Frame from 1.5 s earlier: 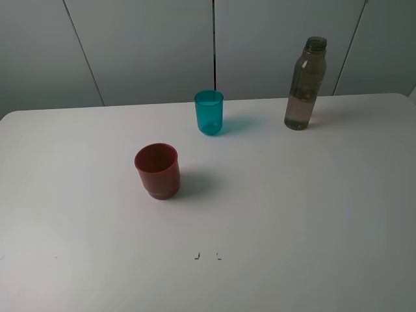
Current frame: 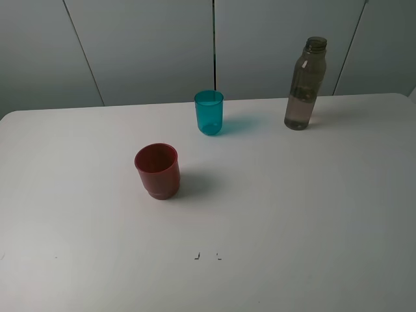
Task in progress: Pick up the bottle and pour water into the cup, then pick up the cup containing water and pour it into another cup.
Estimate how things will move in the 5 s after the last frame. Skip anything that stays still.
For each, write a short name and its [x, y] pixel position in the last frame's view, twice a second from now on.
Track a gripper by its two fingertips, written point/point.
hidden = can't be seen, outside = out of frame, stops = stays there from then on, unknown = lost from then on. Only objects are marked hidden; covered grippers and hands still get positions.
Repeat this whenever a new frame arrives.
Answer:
black robot gripper: outside outside outside outside outside [312, 123]/[331, 113] [299, 117]/[320, 106] [285, 112]/[309, 100] [282, 108]/[306, 96] [281, 105]/[306, 93] [281, 103]/[304, 93]

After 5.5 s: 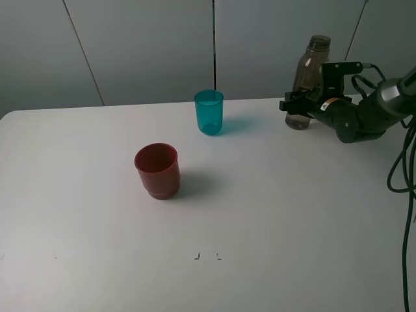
smoky transparent bottle: [308, 83] [306, 64] [286, 48] [257, 41] [243, 53] [238, 58] [237, 59] [239, 58] [244, 58] [249, 58] [248, 58]
black robot gripper: [280, 105]/[301, 96] [277, 90]/[298, 80] [260, 80]/[279, 69] [237, 76]/[252, 62] [233, 87]/[243, 67] [236, 82]/[240, 60] [239, 79]/[240, 54] [244, 78]/[241, 51] [250, 77]/[245, 50] [255, 77]/[250, 49] [257, 76]/[249, 49]

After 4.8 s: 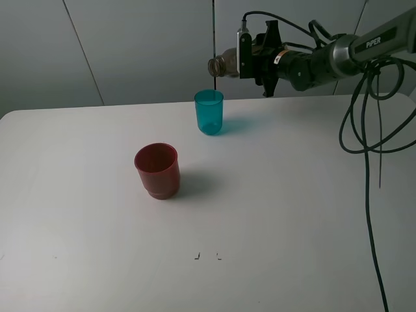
black robot gripper: [257, 77]/[250, 49] [257, 76]/[248, 49] [258, 75]/[247, 49] [258, 73]/[247, 46] [258, 71]/[246, 45] [259, 71]/[246, 45] [260, 70]/[246, 44] [261, 70]/[246, 44] [261, 67]/[246, 42] stops

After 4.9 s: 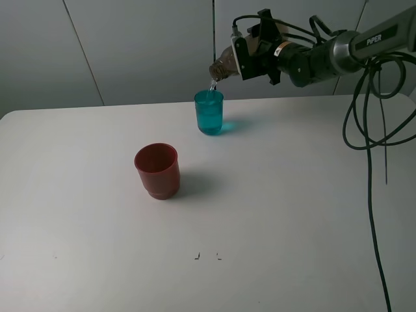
smoky transparent bottle: [249, 51] [248, 51] [248, 55] [270, 60] [291, 65] [313, 70] [312, 77] [310, 82] stops
black robot gripper: [263, 66]/[247, 41] [259, 68]/[248, 42] [250, 74]/[252, 49] [262, 81]/[270, 61] [274, 88]/[288, 73] [286, 95]/[307, 85] [286, 101]/[307, 91] [285, 102]/[306, 92] [281, 99]/[306, 88] [298, 112]/[321, 101] [294, 149]/[317, 137]

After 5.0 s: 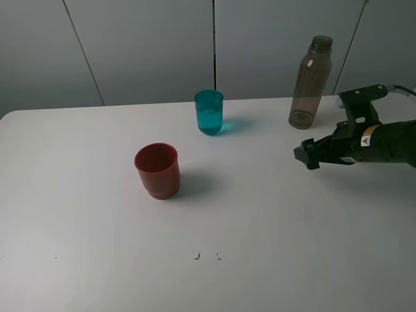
black robot gripper: [294, 152]/[317, 140] [267, 143]/[295, 131] [253, 141]/[282, 122] [233, 137]/[263, 113] [211, 128]/[239, 104] [198, 122]/[226, 100] [193, 119]/[221, 99] [191, 117]/[219, 99] [189, 118]/[217, 101] [188, 116]/[213, 102] [187, 112]/[210, 100]

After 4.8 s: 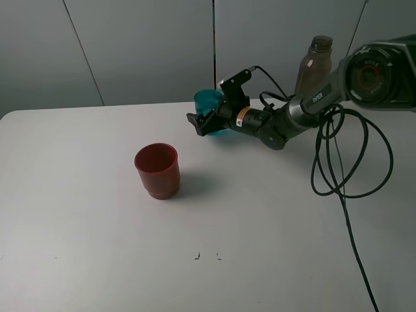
teal transparent cup: [209, 112] [208, 104] [207, 96] [203, 94] [192, 100] [181, 102] [177, 95] [174, 98] [173, 100] [171, 103] [167, 105]
black robot gripper: [187, 115]/[211, 103] [187, 108]/[209, 96] [187, 102]/[208, 90] [183, 103]/[203, 89] [173, 113]/[191, 93] [163, 118]/[179, 94] [159, 115]/[173, 88] [158, 119]/[170, 89] [158, 122]/[167, 89] [159, 124]/[164, 90] [156, 125]/[159, 89]

